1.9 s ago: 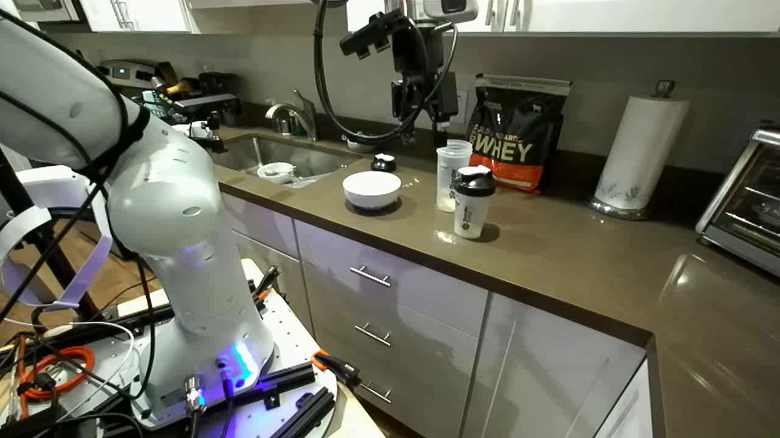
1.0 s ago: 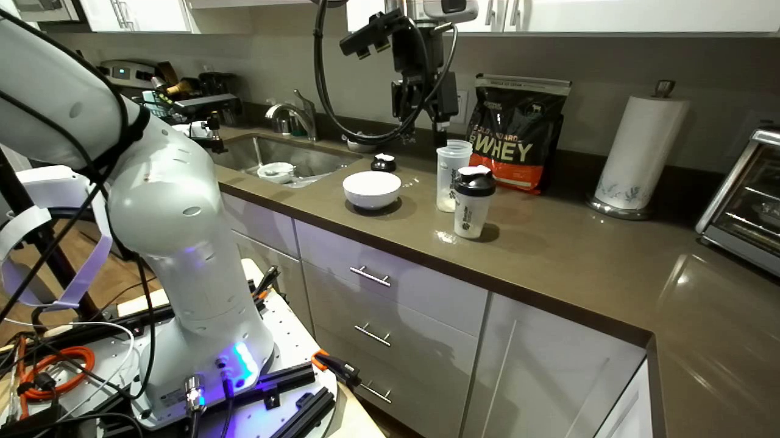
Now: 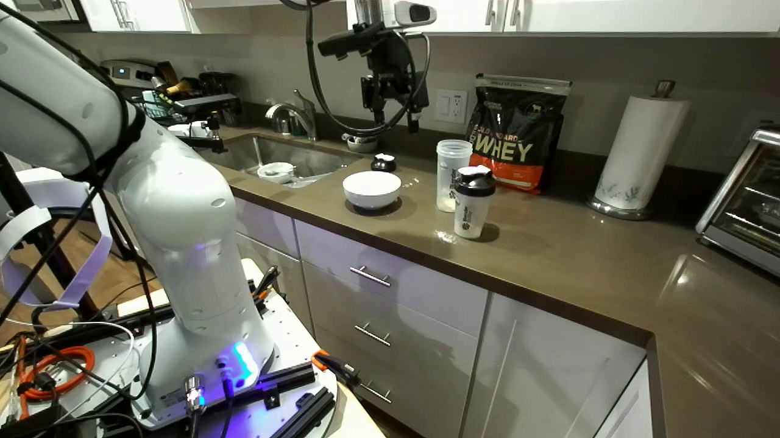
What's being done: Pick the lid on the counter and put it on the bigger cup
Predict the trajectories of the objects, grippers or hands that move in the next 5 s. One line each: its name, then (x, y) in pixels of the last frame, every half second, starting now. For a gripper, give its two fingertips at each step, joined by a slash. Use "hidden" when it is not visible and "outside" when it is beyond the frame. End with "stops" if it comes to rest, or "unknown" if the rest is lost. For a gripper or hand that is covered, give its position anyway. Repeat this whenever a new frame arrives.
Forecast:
gripper: (413, 134)/(383, 132) (402, 125)/(371, 122) (384, 127)/(351, 124) (372, 129)/(339, 128) (371, 129)/(338, 128) (359, 119)/(328, 122) (366, 116)/(339, 121) (376, 127)/(349, 132) (376, 136)/(351, 142) stops

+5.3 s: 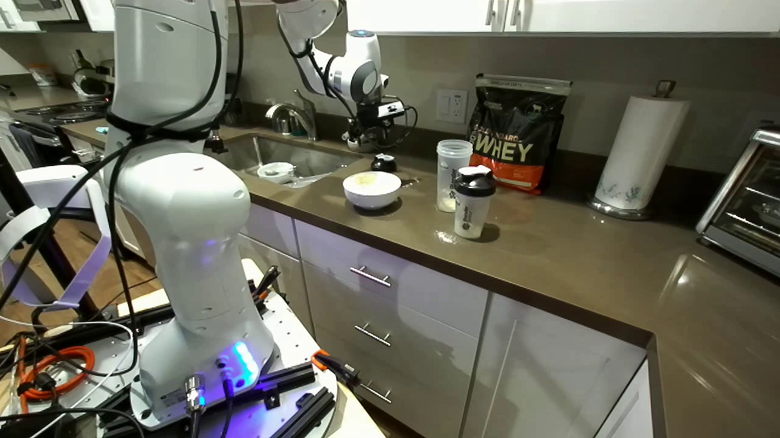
gripper: (384, 138)/(360, 144) (393, 139)/(370, 146) (395, 146)/(374, 153) (397, 146)/(378, 154) (396, 150)/(381, 156) (393, 156)/(384, 160) (390, 156)/(388, 157) (392, 157)/(386, 159) (395, 155)/(380, 162) (399, 149)/(380, 157) (399, 148)/(380, 157)

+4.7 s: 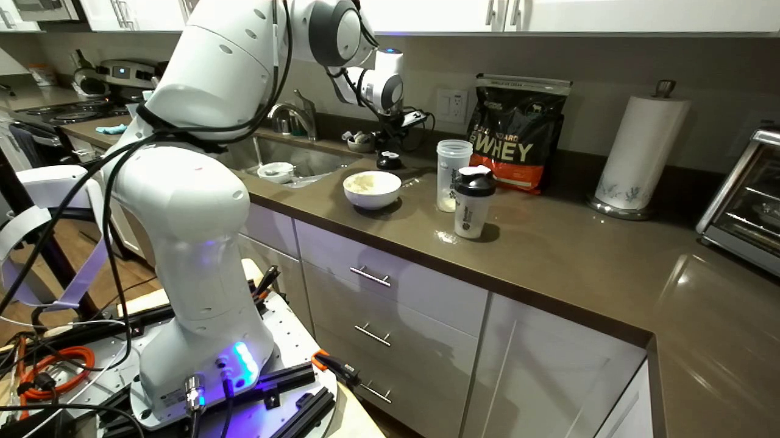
black shaker lid with white cap: (389, 161) (389, 161) (389, 161) (391, 161) (393, 162) (398, 164) (400, 167) stops
gripper: (399, 148)/(380, 156) (398, 149)/(379, 157) (395, 153)/(383, 158) (393, 156)/(390, 157) (395, 156)/(393, 157) (400, 158)/(398, 159) (403, 161)/(401, 162) (401, 163)/(399, 164) (402, 159)/(400, 160) (404, 154)/(397, 158) (408, 152)/(391, 161)

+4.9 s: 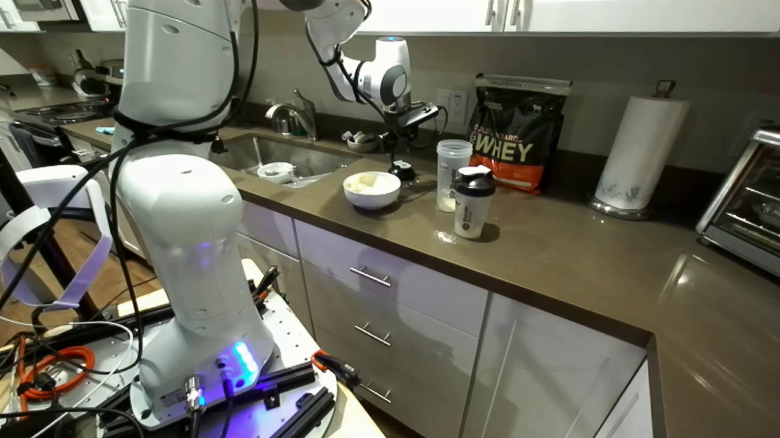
black shaker lid with white cap: (401, 170) (401, 170) (401, 170) (401, 170) (401, 170) (401, 170) (401, 170) (400, 166) (401, 157) (401, 151) (402, 145)
gripper: (408, 152)/(392, 160) (409, 155)/(388, 165) (410, 155)/(389, 164) (411, 158)/(391, 166) (408, 167)/(397, 171) (408, 166)/(399, 170) (409, 163)/(400, 167) (407, 161)/(399, 165) (409, 151)/(400, 155) (409, 145)/(400, 150) (410, 139)/(401, 144)

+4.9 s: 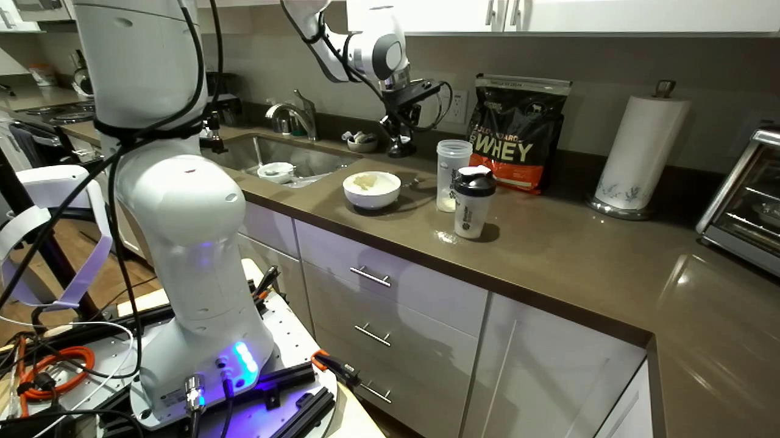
black shaker lid with white cap: (401, 147) (405, 139) (408, 130) (412, 124) (421, 123) (433, 124) (440, 125) (446, 128) (450, 133) stops
gripper: (409, 141)/(400, 146) (414, 133)/(404, 138) (415, 125)/(405, 130) (418, 116)/(407, 122) (428, 118)/(416, 123) (441, 118)/(428, 122) (447, 119)/(434, 122) (452, 122)/(438, 125) (458, 127)/(444, 130) stops

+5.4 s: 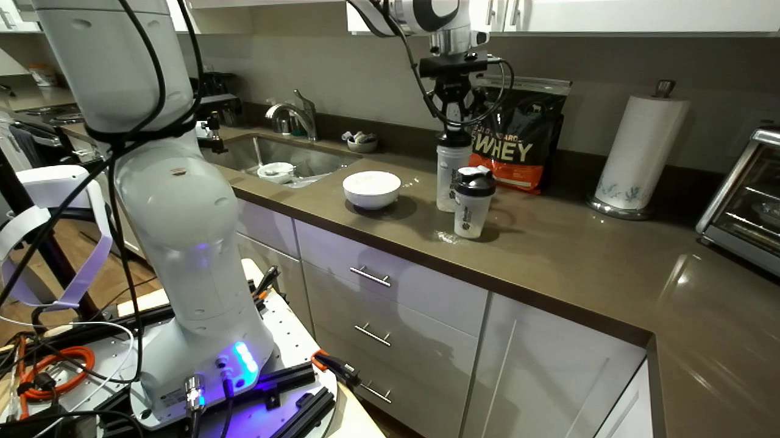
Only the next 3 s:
gripper: (461, 132)/(447, 133) (465, 135)/(451, 136) (465, 136)/(450, 136) (472, 131)/(444, 133) (476, 112)/(441, 115) (471, 98)/(435, 102) (466, 96)/(428, 100)

